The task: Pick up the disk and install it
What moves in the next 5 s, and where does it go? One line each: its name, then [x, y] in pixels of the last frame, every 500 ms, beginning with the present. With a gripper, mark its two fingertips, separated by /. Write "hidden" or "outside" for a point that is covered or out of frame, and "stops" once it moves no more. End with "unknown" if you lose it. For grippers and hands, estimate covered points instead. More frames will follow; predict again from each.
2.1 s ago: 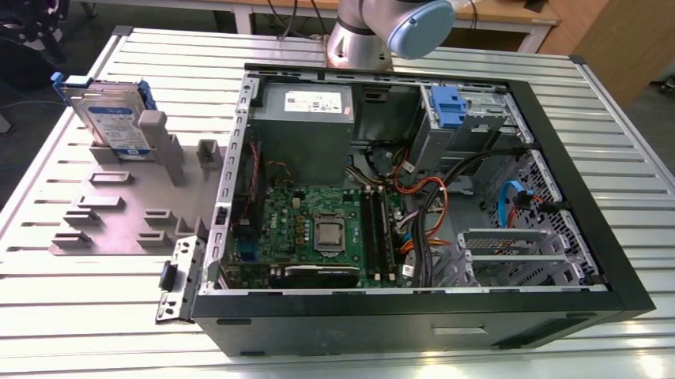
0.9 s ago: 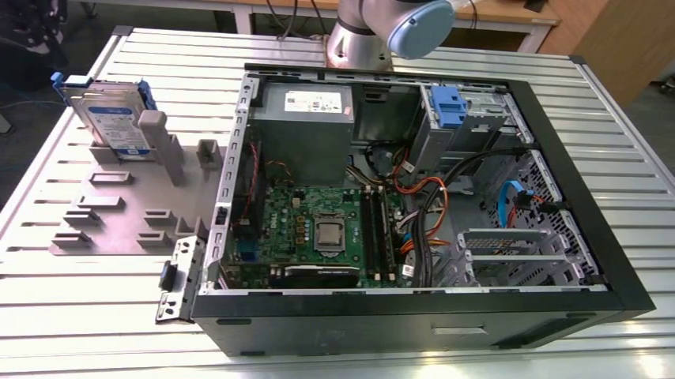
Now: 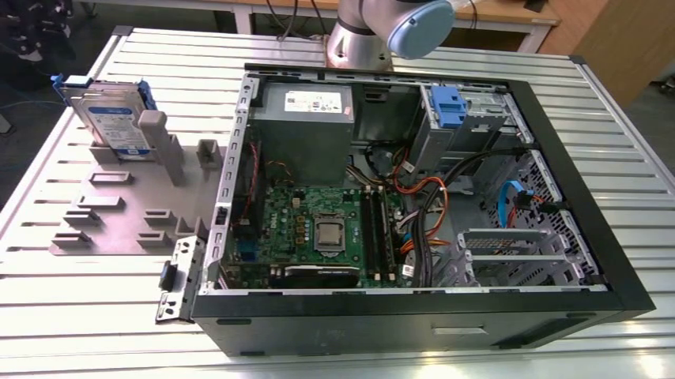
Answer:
gripper: [71, 60]/[56, 74] [78, 61]/[57, 81] [82, 65]/[62, 85] [83, 67]/[63, 87] [84, 68]/[65, 89] [84, 69]/[66, 89] [84, 69]/[66, 89] [84, 69]/[66, 90] [85, 70]/[67, 91] stops

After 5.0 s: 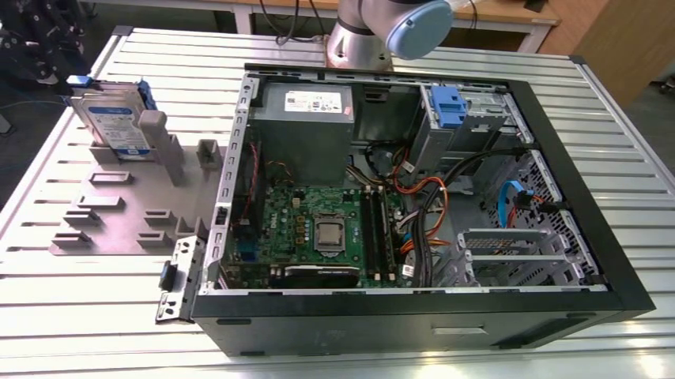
gripper: [85, 75]/[69, 95] [86, 76]/[70, 96] [88, 78]/[72, 99] [89, 81]/[75, 101] [90, 81]/[75, 102] [90, 82]/[75, 102] [91, 85]/[77, 105] [92, 88]/[80, 105] stops

